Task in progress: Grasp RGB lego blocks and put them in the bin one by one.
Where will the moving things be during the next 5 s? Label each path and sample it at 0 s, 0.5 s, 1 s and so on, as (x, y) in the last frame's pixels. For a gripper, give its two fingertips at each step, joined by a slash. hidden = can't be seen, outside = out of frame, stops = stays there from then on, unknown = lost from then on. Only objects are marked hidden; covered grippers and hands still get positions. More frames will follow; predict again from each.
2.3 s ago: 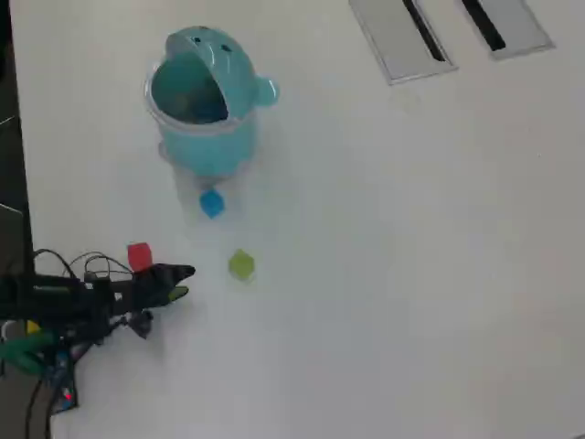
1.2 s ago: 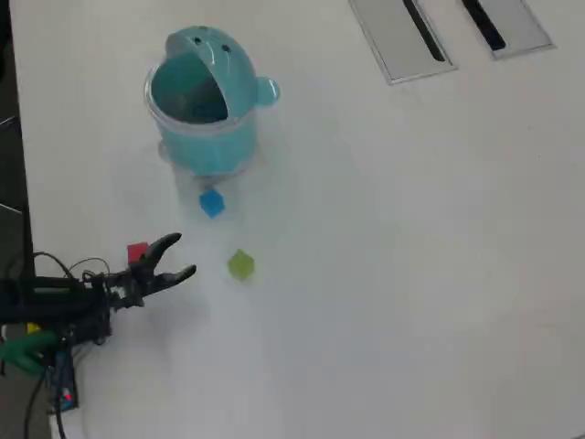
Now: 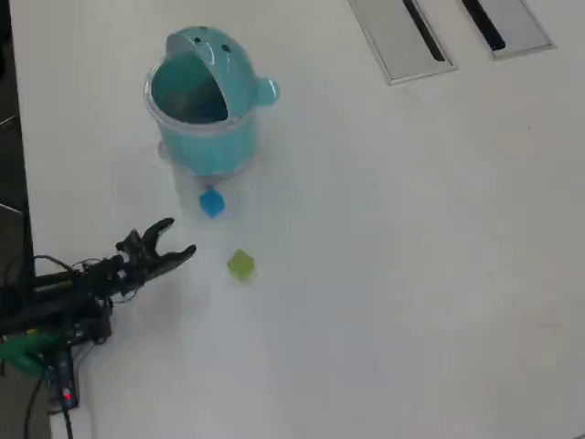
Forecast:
red lego block: hidden (140, 257) (140, 257) (140, 257) (140, 257) (140, 257) (140, 255) (143, 247) (141, 217) (124, 166) (129, 109)
gripper: (179, 220)/(192, 239) (182, 192)/(197, 210) (149, 207)/(168, 215) (123, 245)/(143, 246) (120, 247)/(141, 246) (127, 251)/(147, 251) (132, 257)/(151, 257) (139, 255)/(152, 255) (134, 216)/(148, 218) (126, 172)/(141, 179) (117, 90)/(133, 97)

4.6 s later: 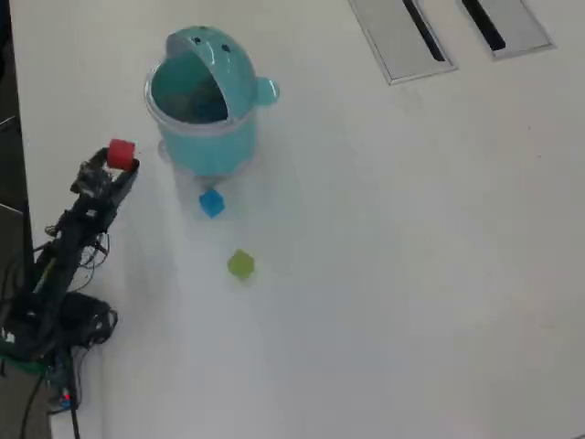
red lego block: (121, 155) (131, 98) (154, 79) (207, 110) hidden hidden hidden hidden hidden hidden hidden
gripper: (115, 147)/(131, 154) (120, 81)/(137, 88) (145, 65)/(161, 72) (161, 66)/(181, 72) (177, 105)/(196, 112) (196, 158)/(212, 170) (210, 190)/(222, 208) (222, 220)/(231, 238) (222, 234)/(232, 251) (234, 241)/(243, 258) (241, 251)/(250, 267)

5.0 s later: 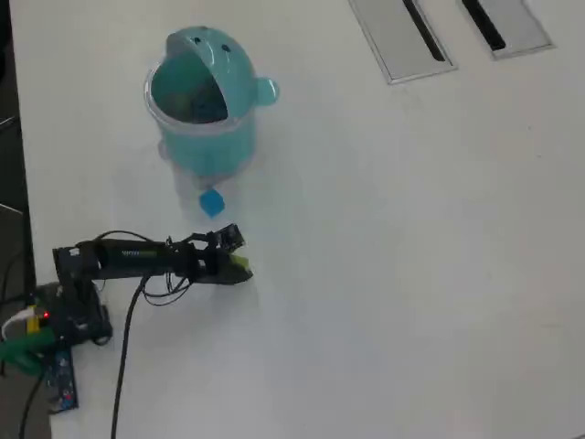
green lego block: (238, 265) (234, 266) (233, 268) (233, 262) (221, 216) (189, 147) (162, 100) (168, 86) hidden hidden hidden
gripper: (241, 251)/(250, 267) (238, 252)/(247, 269) (235, 256)/(243, 272) (244, 252)/(248, 265) (240, 204)/(246, 216) (188, 124)/(200, 136) (149, 81)/(165, 88) (164, 64)/(179, 71) (166, 65)/(180, 69) (164, 69)/(181, 74) (159, 85)/(176, 90)

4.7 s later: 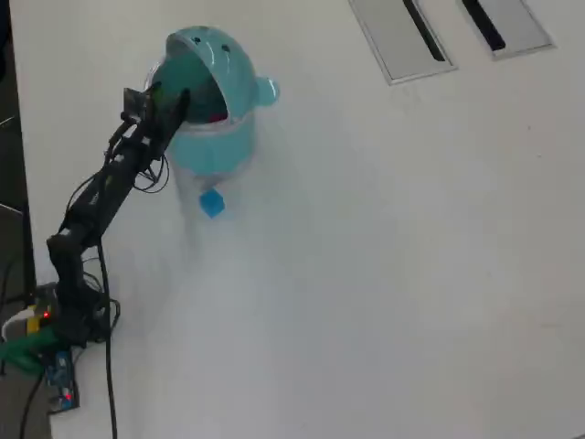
blue lego block: (211, 203) (211, 203) (211, 203) (211, 203) (211, 203) (212, 202) (215, 200) (219, 200) (216, 196) (200, 188) (167, 156)
gripper: (164, 81)/(181, 85) (160, 110)/(177, 116) (157, 149)/(174, 156) (162, 171)/(179, 178) (181, 195)/(196, 203) (190, 195)/(204, 204) (200, 195)/(213, 205) (213, 197)/(226, 207) (215, 187)/(225, 194) (200, 187)/(210, 194) (161, 141)/(174, 148)

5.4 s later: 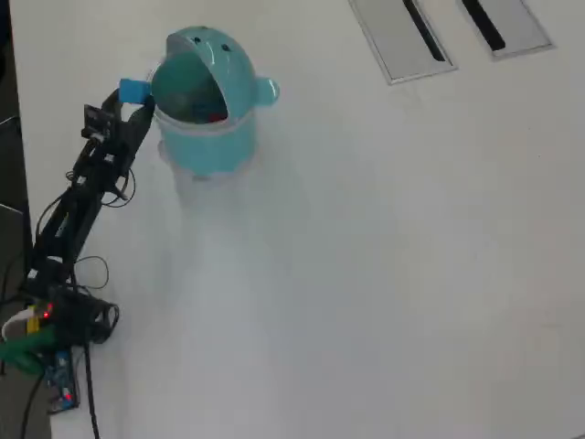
blue lego block: (134, 91) (152, 69) (172, 92) (180, 113) stops
gripper: (129, 85)/(145, 89) (149, 64)/(164, 68) (159, 60)/(175, 65) (153, 67)/(170, 72) (145, 78)/(164, 86) (141, 93)/(162, 104) (143, 124)/(164, 141) (173, 169)/(187, 186) (189, 205)/(198, 220) (195, 243)/(200, 256) (189, 247)/(193, 259)

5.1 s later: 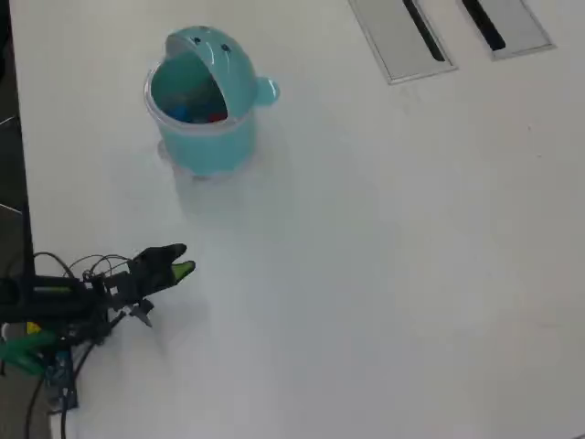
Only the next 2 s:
gripper: (189, 247)/(193, 259) (194, 258)/(192, 272) (194, 272)/(186, 284) stops

